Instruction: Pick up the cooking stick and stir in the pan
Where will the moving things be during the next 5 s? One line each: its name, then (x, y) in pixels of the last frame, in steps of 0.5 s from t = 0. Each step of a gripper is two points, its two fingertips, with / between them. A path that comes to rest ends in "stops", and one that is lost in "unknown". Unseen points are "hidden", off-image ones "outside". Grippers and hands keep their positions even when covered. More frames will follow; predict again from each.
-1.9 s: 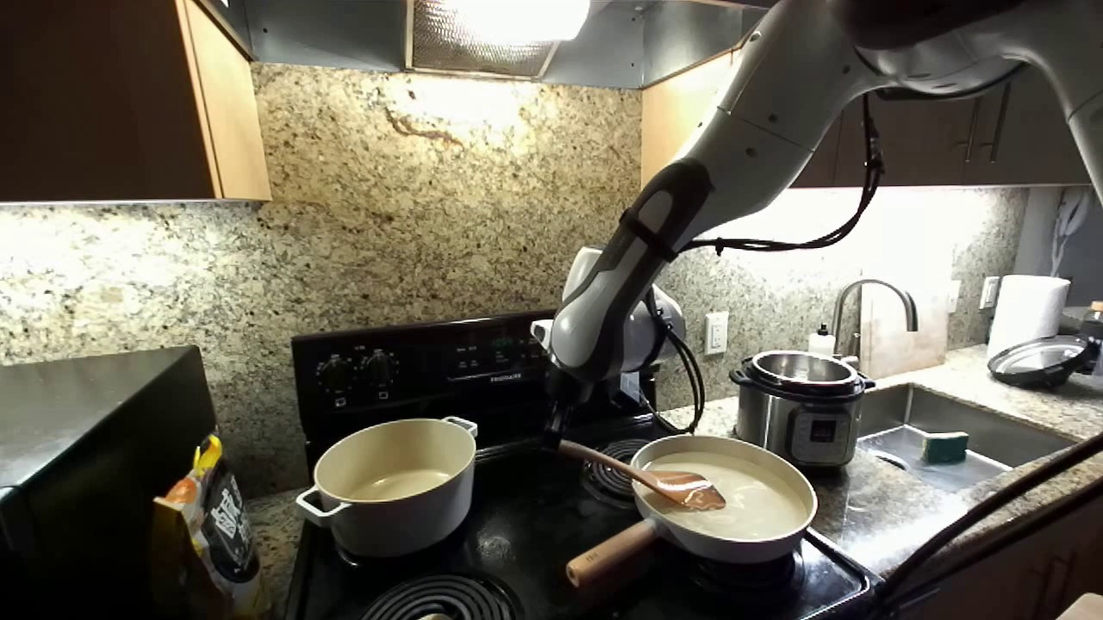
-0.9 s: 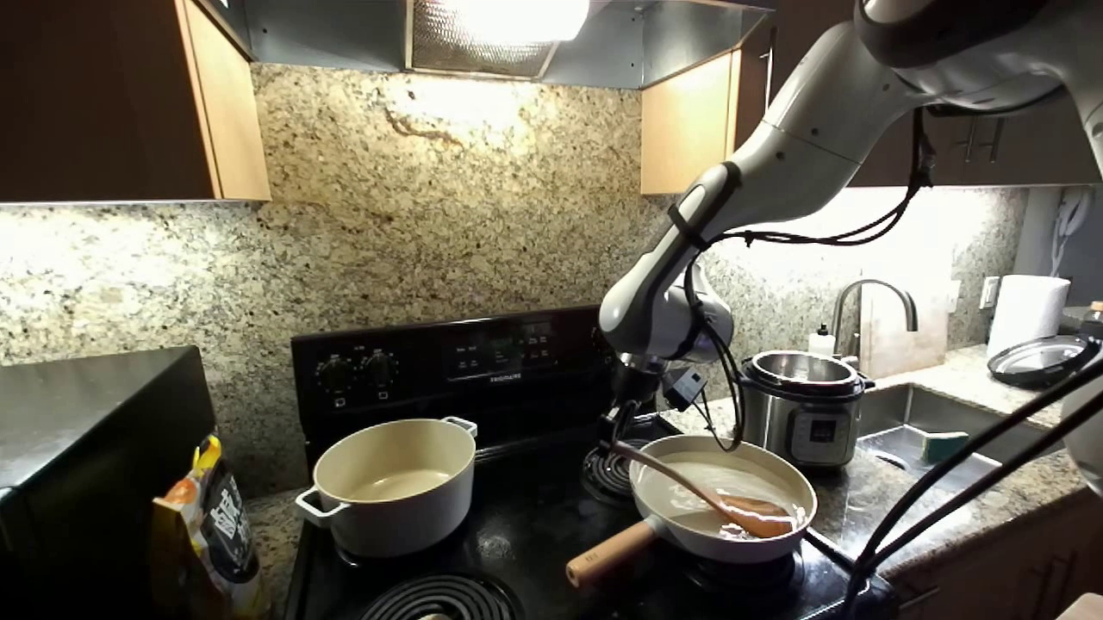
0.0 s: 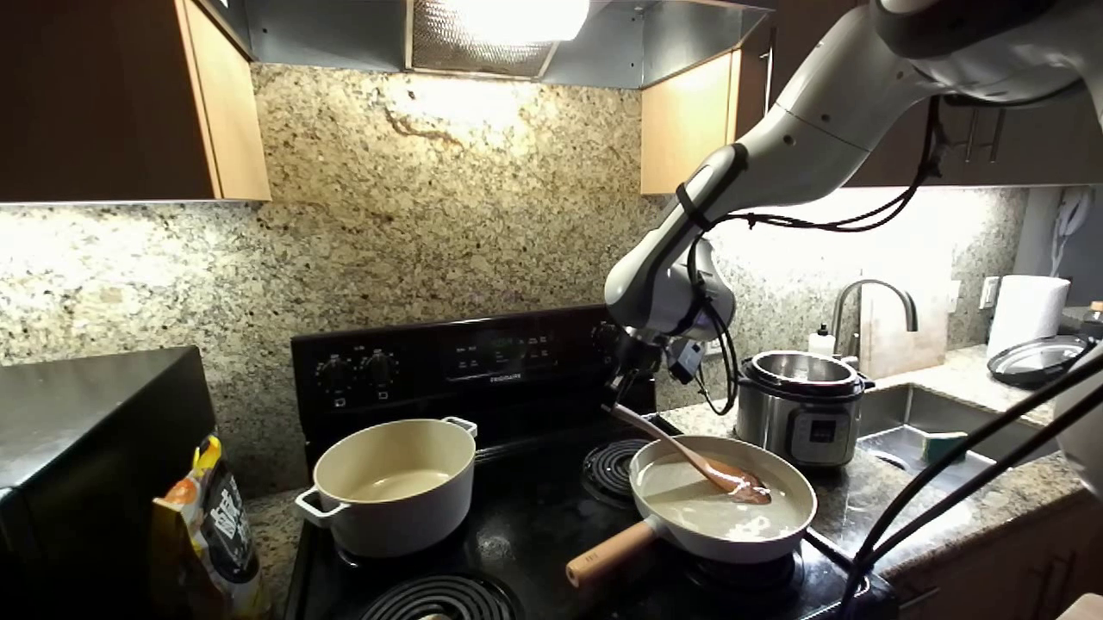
wooden spatula: (700, 463) (663, 454) (671, 470) (683, 488) (693, 497) (702, 482) (697, 473) (671, 461) (675, 472) (687, 490) (700, 508)
gripper: (607, 413)/(602, 418) (572, 404)/(569, 410) (544, 423)/(541, 429) (553, 443)/(548, 448) (591, 442)/(587, 447) (605, 423)/(601, 429) (595, 414)/(592, 421) (570, 407)/(567, 415) (552, 423)/(550, 432) (552, 447)/(549, 456) (580, 463)/(577, 471)

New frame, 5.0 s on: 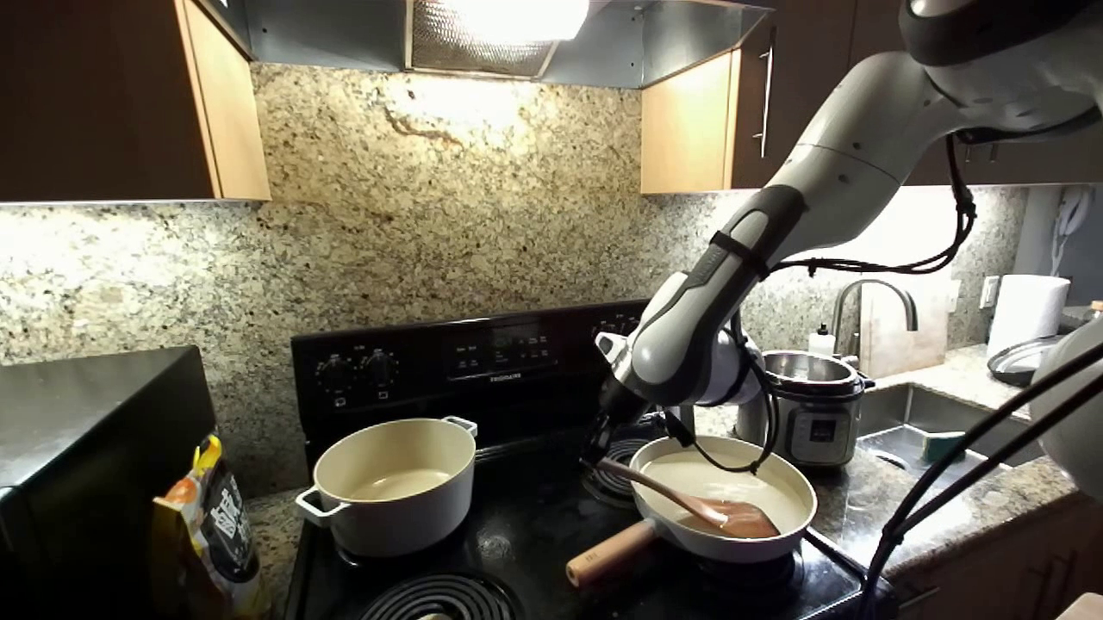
wooden spatula: (700, 508) (682, 486) (664, 464) (647, 464) (648, 484) (679, 498) (694, 496) (675, 489) (656, 481) (656, 487) (677, 503)
gripper: (580, 463)/(577, 471) (605, 428)/(602, 435) (582, 402)/(581, 408) (541, 408)/(541, 414) (532, 439)/(531, 445) (563, 455)/(560, 462) (595, 437)/(593, 444) (568, 409)/(566, 416) (533, 419)/(532, 427) (541, 443)/(539, 450) (571, 449)/(567, 455)

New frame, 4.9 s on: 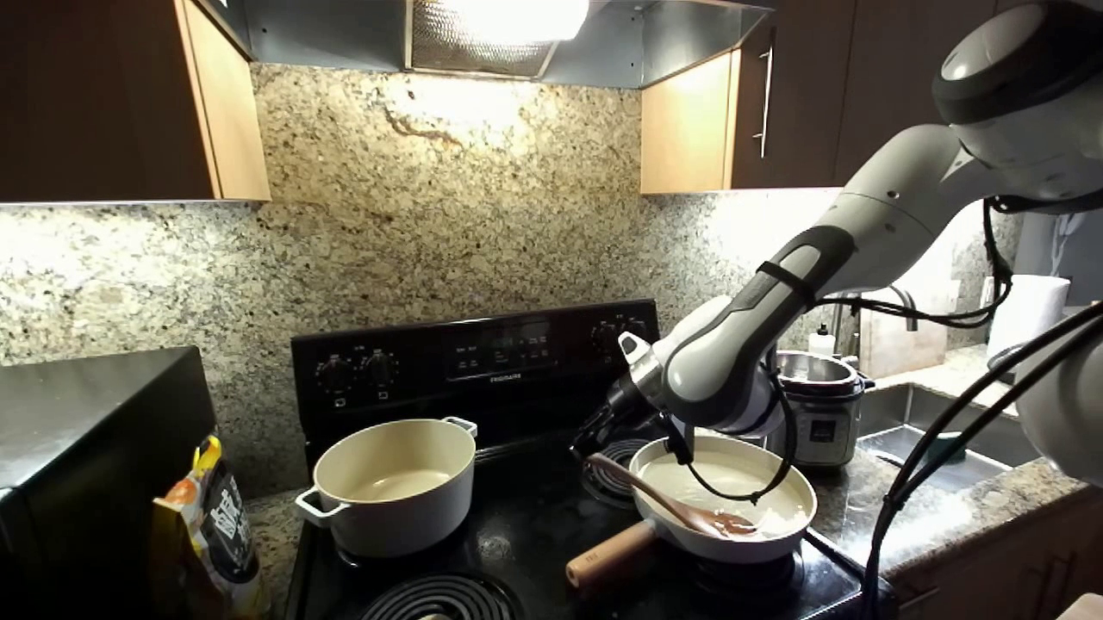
wooden spatula: (674, 505) (698, 493) (695, 474) (675, 477) (655, 480) (671, 493) (695, 492) (699, 480) (686, 464) (664, 453) (646, 462)
gripper: (567, 451)/(563, 458) (598, 428)/(594, 433) (598, 402)/(595, 406) (572, 392)/(569, 397) (542, 418)/(540, 424) (559, 437)/(556, 442) (589, 434)/(586, 439) (601, 408)/(598, 412) (595, 393)/(592, 398) (574, 383)/(572, 390) (540, 403)/(538, 410)

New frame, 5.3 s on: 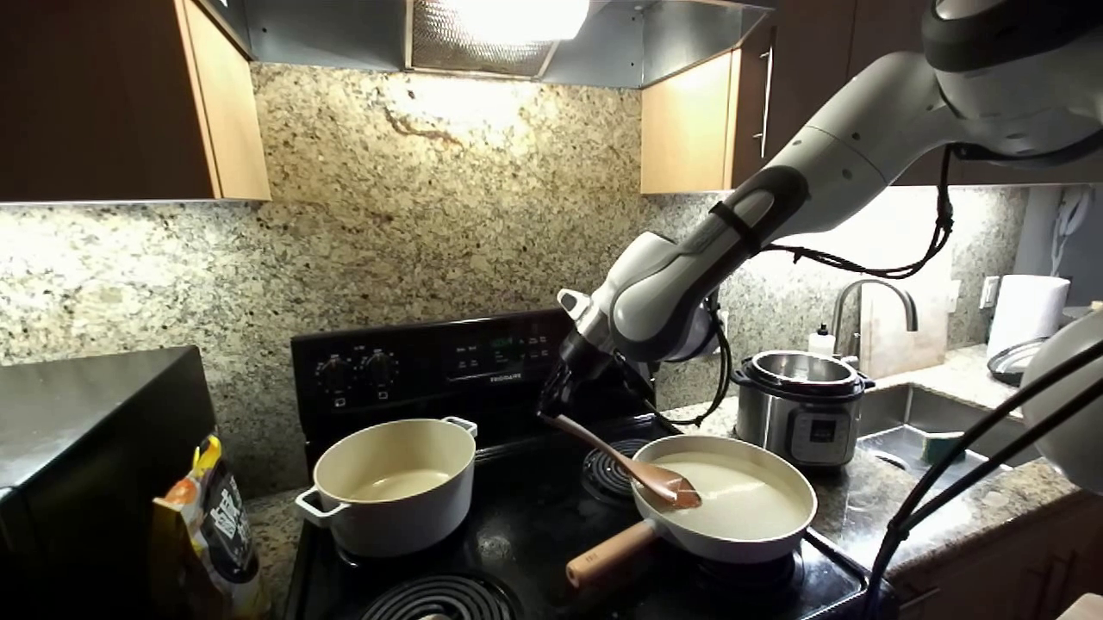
wooden spatula: (641, 472) (680, 495) (697, 487) (686, 464) (647, 459) (654, 483) (678, 500) (695, 489) (689, 471) (664, 458) (655, 460)
gripper: (535, 417)/(533, 424) (561, 438)/(558, 445) (600, 430)/(598, 436) (589, 398)/(587, 404) (542, 402)/(541, 407) (538, 449)/(537, 454) (566, 464)/(563, 468) (596, 425)/(592, 431) (593, 397)/(590, 404) (566, 383)/(564, 389) (548, 401)/(547, 407)

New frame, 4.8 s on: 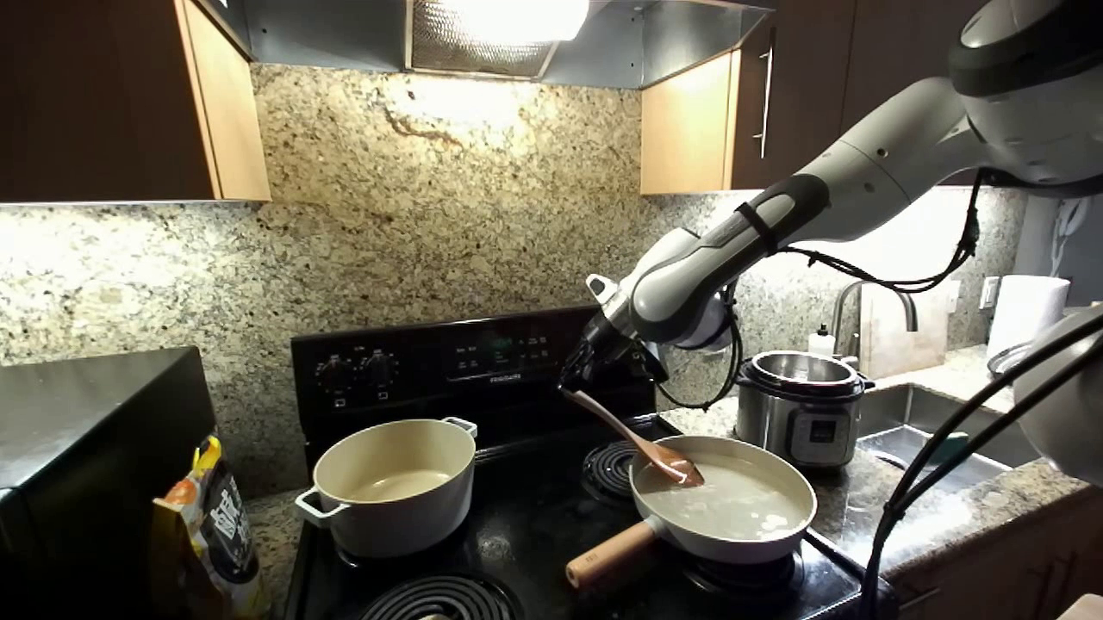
wooden spatula: (650, 449) (663, 475) (676, 497) (691, 493) (701, 487) (673, 474) (650, 463) (668, 476) (686, 489) (699, 498) (706, 500)
gripper: (554, 390)/(553, 396) (545, 422)/(544, 428) (560, 444)/(558, 449) (579, 448)/(577, 453) (595, 435)/(593, 440) (579, 421)/(578, 425) (544, 421)/(543, 426) (552, 450)/(550, 455) (580, 456)/(578, 461) (589, 454)/(586, 459) (599, 447)/(591, 463)

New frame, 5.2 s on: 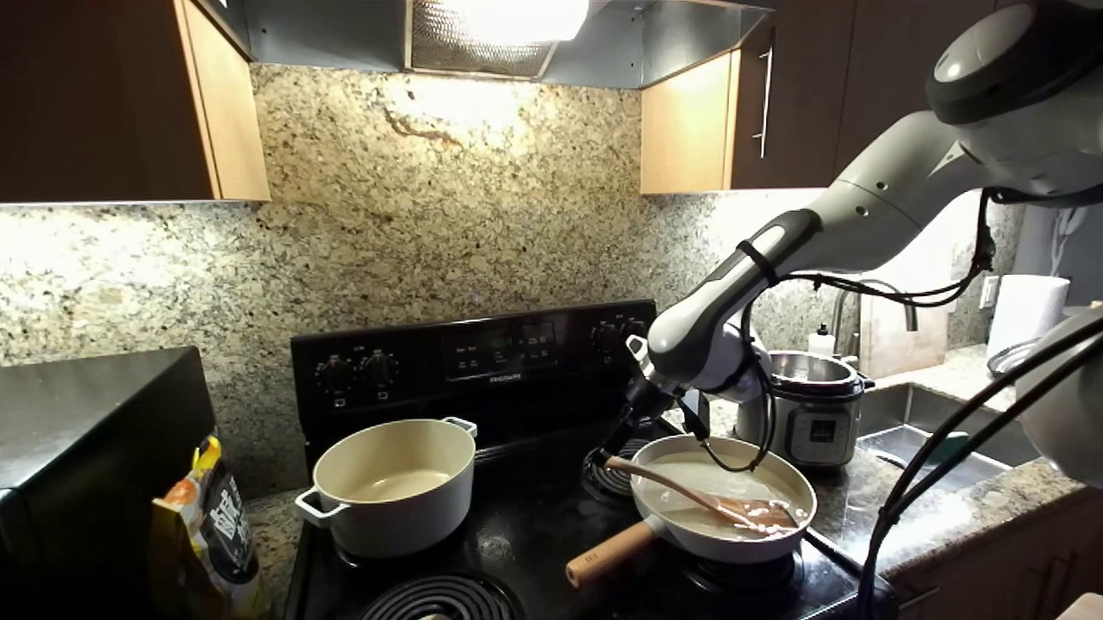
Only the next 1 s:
gripper: (607, 443)/(596, 463) (616, 437)/(603, 458) (628, 428)/(611, 451)

